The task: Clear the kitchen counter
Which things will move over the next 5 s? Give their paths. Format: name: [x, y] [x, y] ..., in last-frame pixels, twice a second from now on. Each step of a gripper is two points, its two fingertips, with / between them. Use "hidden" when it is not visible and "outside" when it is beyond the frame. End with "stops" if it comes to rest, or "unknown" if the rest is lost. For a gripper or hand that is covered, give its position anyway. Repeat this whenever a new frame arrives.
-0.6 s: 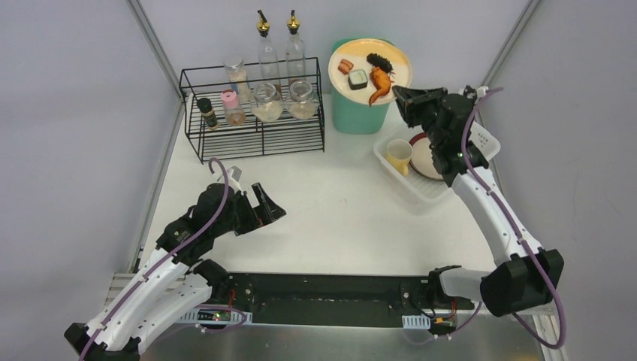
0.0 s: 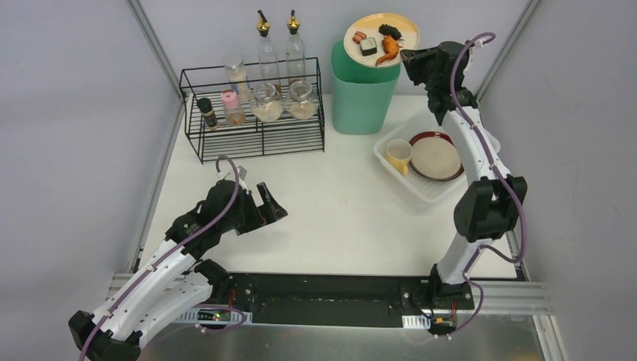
yellow and cream plate: [381, 40] [375, 48] [369, 56] [351, 60] [349, 43] [388, 25] [461, 56] [462, 98] [454, 138] [447, 141] [443, 144]
orange toy shrimp: [388, 50] [375, 61] [361, 73] [351, 83] hidden hidden hidden hidden hidden hidden hidden
sushi roll: [368, 46] [359, 61] [349, 77] hidden hidden hidden hidden hidden hidden hidden hidden
black spiky food piece: [390, 31] [372, 46] [355, 62] [344, 81] hidden hidden hidden hidden hidden hidden hidden
small reddish meat piece: [359, 37] [353, 54] [346, 70] hidden hidden hidden hidden hidden hidden hidden hidden
robot's right gripper: [404, 51]/[404, 54] [398, 54]/[399, 56] [391, 58]/[393, 59] [367, 63]/[370, 62] [364, 43]/[367, 42] [398, 20]/[401, 19] [480, 51]/[483, 52] [494, 120]/[496, 122] [477, 138]/[479, 141] [468, 143]/[469, 145] [462, 148]/[464, 150]

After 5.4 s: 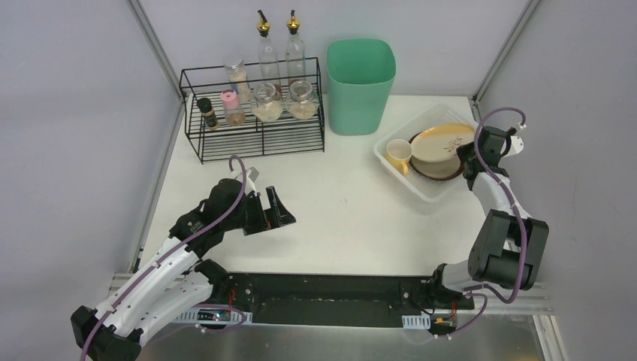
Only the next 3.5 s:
robot's left gripper: [273, 224]/[295, 218] [273, 224]/[295, 218] [273, 225]/[295, 219] [275, 225]/[297, 219] [275, 225]/[297, 220] [276, 225]/[298, 219] [278, 210]/[302, 206] [272, 195]/[297, 192]
robot's right gripper: [462, 147]/[463, 149] [456, 149]/[461, 159] [453, 144]/[464, 160] [450, 147]/[466, 163] [447, 140]/[465, 158] [409, 128]/[436, 143] [360, 160]/[391, 163] [336, 191]/[367, 185]

